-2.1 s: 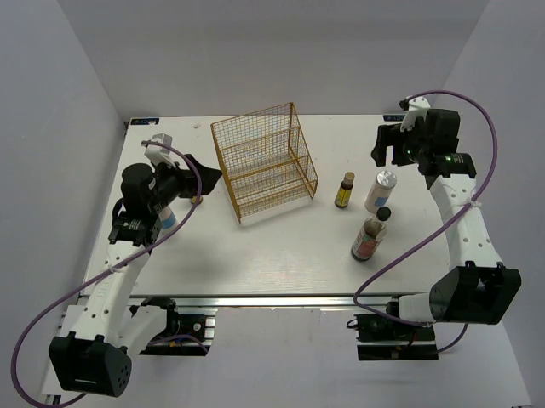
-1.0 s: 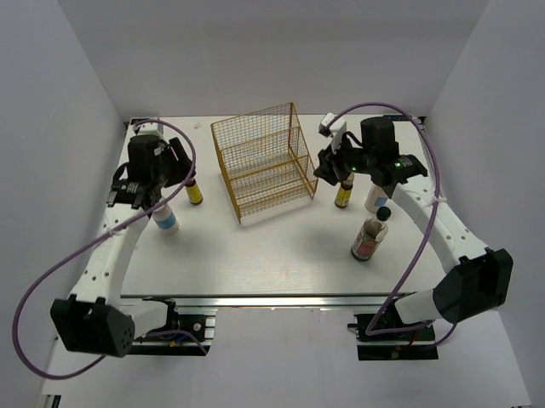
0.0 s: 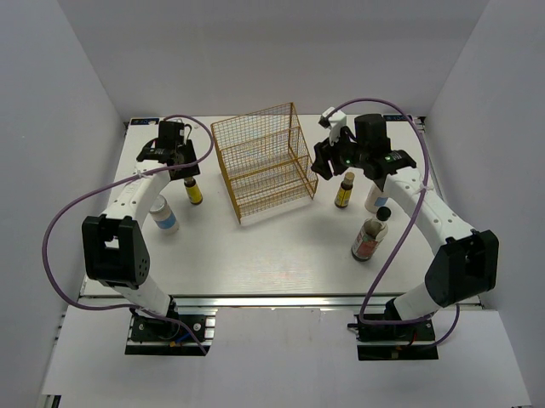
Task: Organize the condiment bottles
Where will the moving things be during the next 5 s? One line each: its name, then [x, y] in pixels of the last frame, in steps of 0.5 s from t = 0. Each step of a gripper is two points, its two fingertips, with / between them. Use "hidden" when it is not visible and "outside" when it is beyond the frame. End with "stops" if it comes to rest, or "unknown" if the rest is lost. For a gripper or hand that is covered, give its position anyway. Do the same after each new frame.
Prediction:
small yellow-label bottle: [193, 190] [196, 178] [198, 163] [207, 133] [226, 124] [237, 122] [253, 158] [269, 194] [269, 180] [257, 183] [255, 190]
robot's left gripper: [180, 175]/[194, 172] [184, 176]/[192, 174] [187, 155]/[196, 153] [190, 104]/[200, 101] [215, 101]/[225, 99] [226, 100]/[236, 99] [249, 111]/[258, 112] [266, 168]/[274, 170] [265, 157]/[274, 159] [256, 159]/[265, 162] [253, 171]/[262, 174]
robot's right gripper: [313, 167]/[325, 156] [315, 164]/[327, 153] [321, 159]/[321, 159] [320, 159]/[320, 159] [322, 158]/[322, 158] [323, 159]/[323, 159] [322, 158]/[322, 158] [323, 161]/[323, 161] [324, 166]/[324, 166] stops

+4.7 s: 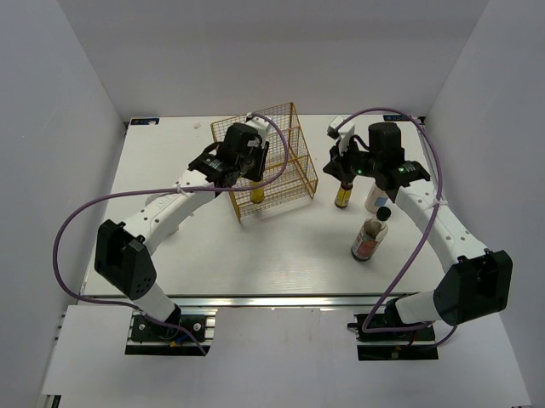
small yellow-label bottle: [344, 190] [344, 190] [344, 190] [344, 190] [344, 191] [345, 191] [334, 172] [306, 164] [287, 171] [286, 175] [285, 178]
robot's left gripper: [255, 165]/[263, 168] [251, 170]/[264, 175] [245, 166]/[267, 172] [228, 139]/[257, 143] [227, 153]/[255, 156] [224, 154]/[252, 156] [221, 155]/[249, 157] [209, 159]/[239, 158] [204, 170]/[233, 168] [204, 172]/[233, 170] [205, 177]/[233, 174]
robot's right gripper: [325, 168]/[325, 168] [323, 172]/[327, 168] [326, 172]/[339, 160] [341, 177]/[355, 168] [343, 183]/[353, 176] [345, 182]/[351, 177] [346, 156]/[352, 149] [302, 159]/[305, 151] [291, 161]/[294, 154] [287, 171]/[291, 164] [283, 172]/[290, 160]

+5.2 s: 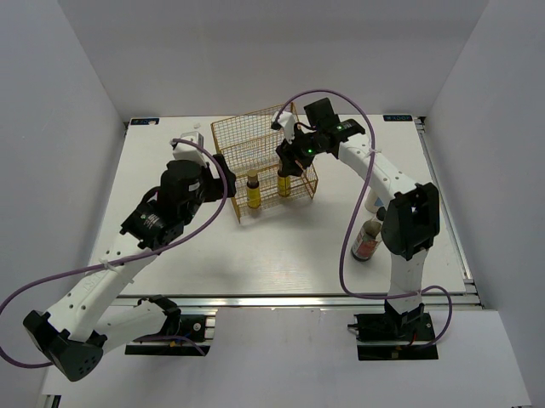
tall red-label bottle with black cap: [370, 235] [370, 235] [370, 235] [370, 235] [370, 235] [370, 235] [370, 235] [368, 231] [364, 212] [349, 173] [337, 138]
robot's left gripper: [205, 178]/[233, 175] [203, 180]/[227, 177] [204, 189]/[230, 186] [208, 192]/[234, 191] [209, 193]/[235, 192] [209, 193]/[234, 192] [209, 193]/[235, 192] [209, 194]/[235, 193] [208, 195]/[234, 194] stops
robot's right gripper: [283, 173]/[291, 159] [297, 157]/[306, 141] [345, 177]/[357, 160] [359, 209]/[372, 186] [364, 211]/[382, 194] [369, 217]/[384, 204] [373, 223]/[385, 212] [375, 222]/[383, 214] [369, 198]/[377, 190] [355, 150]/[363, 143] [337, 111]/[345, 104]

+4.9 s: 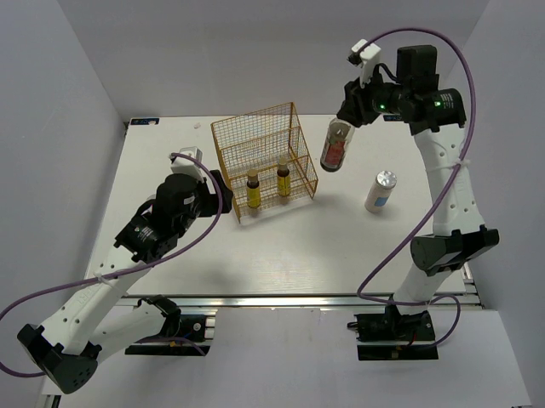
tall red-label bottle with black cap: [338, 140] [324, 117] [310, 105] [300, 102] [291, 99] [284, 99] [283, 109] [280, 121] [274, 139] stops
robot's left gripper: [204, 193]/[231, 192] [205, 193]/[231, 191] [205, 191]/[231, 189] [203, 191]/[230, 188] [203, 192]/[230, 188] [203, 195]/[230, 191] [202, 196]/[228, 191] [200, 200]/[226, 194] [200, 200]/[226, 195] [199, 202]/[225, 196] [195, 201]/[219, 194]
robot's right gripper: [338, 113]/[347, 106] [322, 82]/[330, 75] [306, 70]/[315, 63] [295, 63]/[304, 56] [286, 60]/[295, 52] [278, 59]/[287, 52] [275, 64]/[283, 57] [272, 89]/[279, 83] [269, 112]/[275, 106] [262, 116]/[272, 103] [264, 101]/[280, 83]

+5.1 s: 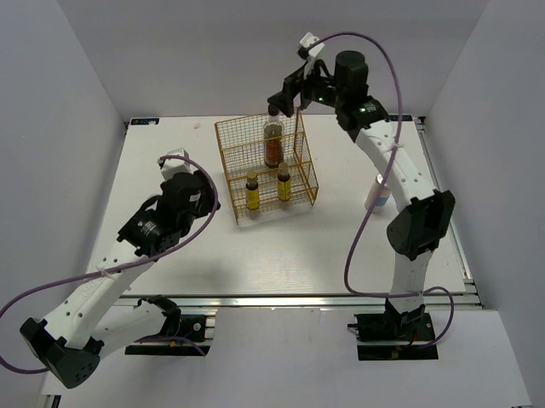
white shaker with blue label: [163, 215] [163, 215] [163, 215] [161, 214] [166, 207] [184, 161] [230, 141] [244, 147] [244, 153] [244, 162] [245, 164]
robot's left gripper: [197, 199]/[215, 193] [161, 214]/[182, 200] [151, 228]/[175, 214] [145, 214]/[169, 202] [150, 209]/[168, 200] [164, 154]/[184, 145] [213, 132]/[232, 128] [230, 135]/[250, 133] [232, 141]/[252, 142] [235, 151]/[254, 153] [235, 155]/[254, 157]
robot's right gripper: [269, 98]/[286, 79] [333, 128]/[350, 115] [332, 151]/[348, 137] [332, 151]/[348, 137] [333, 151]/[348, 137] [339, 144]/[339, 144] [339, 144]/[339, 144] [340, 143]/[340, 143] [340, 143]/[340, 143] [340, 146]/[340, 146] [339, 148]/[340, 147]

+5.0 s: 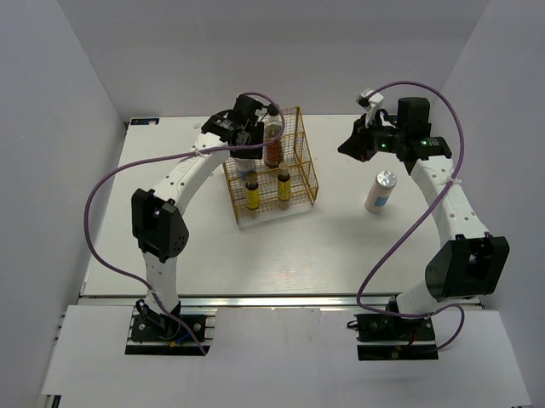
white shaker with blue label: [381, 191] [381, 191] [381, 191] [381, 191] [381, 191] [381, 191] [377, 189] [345, 172] [297, 144] [284, 142] [286, 150]
robot's left gripper: [235, 154]/[254, 156] [234, 155]/[257, 156] [233, 134]/[256, 134] [197, 157]/[215, 153] [190, 184]/[213, 177] [189, 192]/[212, 184] [190, 192]/[213, 184] [191, 192]/[213, 185] [189, 193]/[211, 185] [186, 197]/[208, 188] [184, 200]/[206, 191]
robot's right gripper: [339, 148]/[340, 147] [337, 150]/[342, 145] [336, 154]/[347, 144] [364, 163]/[388, 154] [371, 185]/[395, 176] [375, 188]/[398, 179] [374, 190]/[391, 184] [354, 135]/[369, 123] [292, 133]/[303, 120] [286, 140]/[297, 129] [284, 150]/[296, 139]

